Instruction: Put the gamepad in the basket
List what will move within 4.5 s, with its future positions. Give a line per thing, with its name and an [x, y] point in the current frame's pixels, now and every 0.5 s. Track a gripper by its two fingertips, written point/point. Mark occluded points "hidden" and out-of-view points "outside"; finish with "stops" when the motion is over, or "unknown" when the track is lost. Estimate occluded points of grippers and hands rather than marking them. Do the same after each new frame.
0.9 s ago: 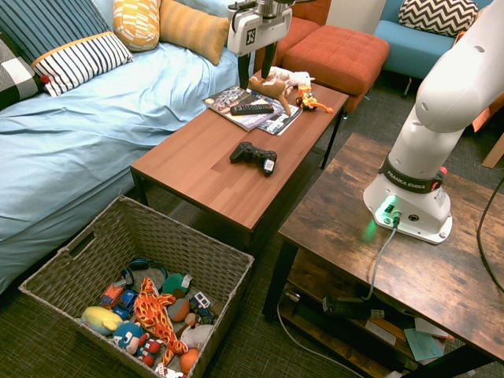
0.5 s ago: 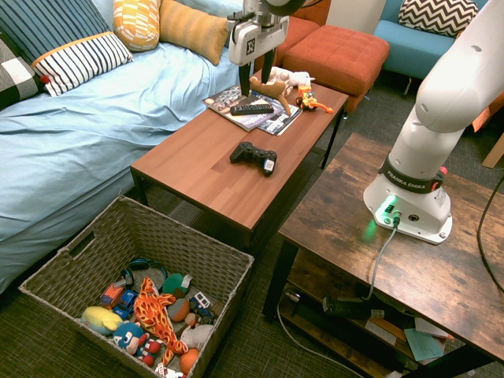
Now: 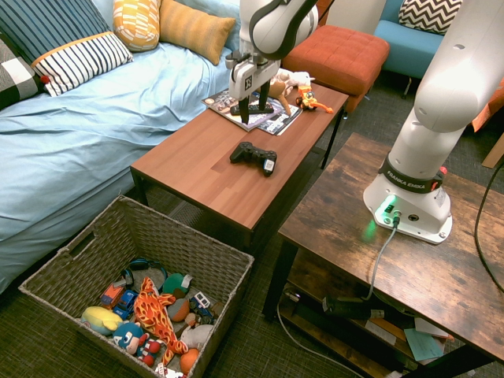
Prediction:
black gamepad: [254, 157] [254, 157] [254, 157] [254, 157] [252, 156] [242, 146] [198, 150] [168, 199] [148, 256] [156, 288]
robot gripper: [245, 124]/[261, 109] [249, 149]/[264, 134] [250, 165]/[264, 149] [247, 166]/[262, 153] [249, 164]/[260, 153] [239, 154]/[249, 142] [195, 160]/[206, 147] [166, 208]/[177, 195] [147, 264]/[157, 250] [153, 295]/[163, 282]

